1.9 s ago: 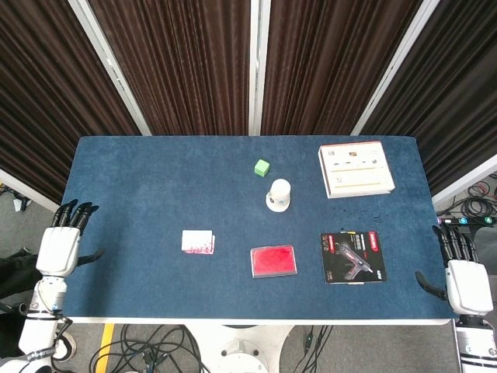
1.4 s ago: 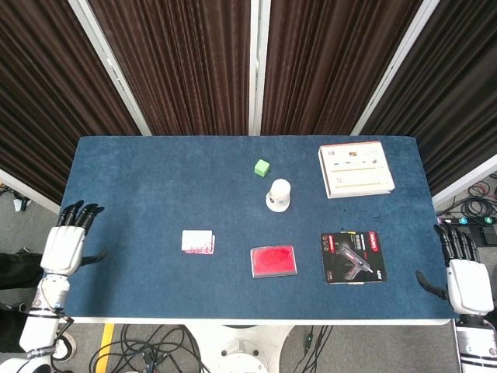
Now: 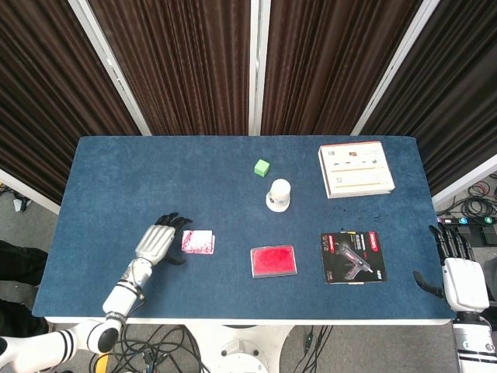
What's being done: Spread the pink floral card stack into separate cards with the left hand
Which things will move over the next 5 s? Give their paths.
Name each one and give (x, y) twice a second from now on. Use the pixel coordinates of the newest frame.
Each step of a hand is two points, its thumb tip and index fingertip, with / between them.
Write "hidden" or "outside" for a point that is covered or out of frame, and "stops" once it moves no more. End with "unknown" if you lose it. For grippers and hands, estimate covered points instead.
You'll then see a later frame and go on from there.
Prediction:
pink floral cards: (197, 241) (197, 241) (197, 241) (197, 241) (197, 240) (197, 240) (197, 240) (197, 239) (185, 226) (162, 213) (152, 212)
left robot hand: (186, 260)/(192, 221) (190, 259)/(196, 220) (193, 256)/(198, 219) (195, 253)/(200, 218) (194, 251)/(199, 218) (195, 250)/(199, 218) (196, 251)/(200, 220) (196, 249)/(199, 221) (184, 237)/(184, 208) (162, 225)/(159, 196) (154, 223)/(151, 194)

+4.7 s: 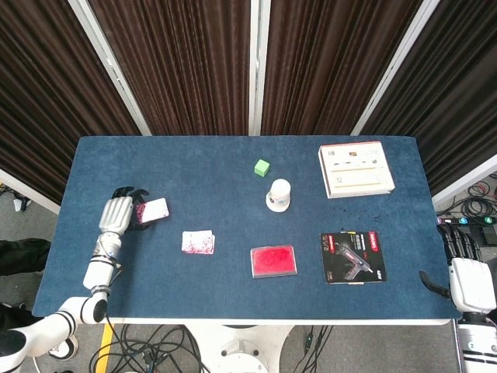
left robot hand: (153, 221)/(149, 194) (154, 224)/(152, 194) (167, 234)/(167, 202) (189, 250)/(194, 216) (195, 252)/(199, 219) (195, 252)/(199, 220) (195, 252)/(198, 220) (197, 253)/(199, 222) (197, 253)/(200, 223) (198, 252)/(200, 224) (198, 251)/(199, 228)

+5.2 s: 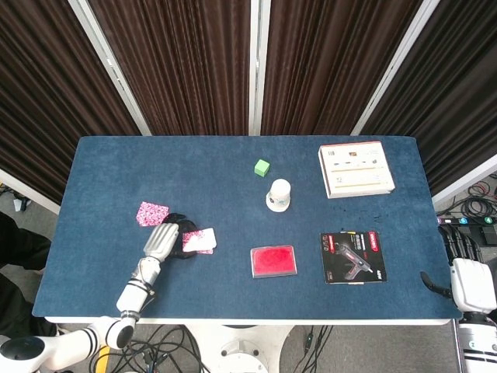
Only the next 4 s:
pink floral cards: (199, 240) (199, 239) (198, 239) (197, 232) (195, 214) (208, 213) stops
left robot hand: (197, 251)/(198, 230) (196, 251)/(193, 239) (196, 250)/(192, 239) (195, 244)/(191, 233) (194, 227)/(187, 215) (203, 224)/(198, 208) (201, 224)/(197, 187) (182, 220)/(174, 178) (123, 242)/(118, 198)
right robot hand: (422, 272)/(439, 226) (422, 272)/(439, 226) (421, 272)/(438, 226) (421, 271)/(437, 225) (424, 272)/(442, 225) (431, 273)/(451, 228) (431, 273)/(451, 228) (424, 271)/(441, 226) (406, 271)/(419, 224)

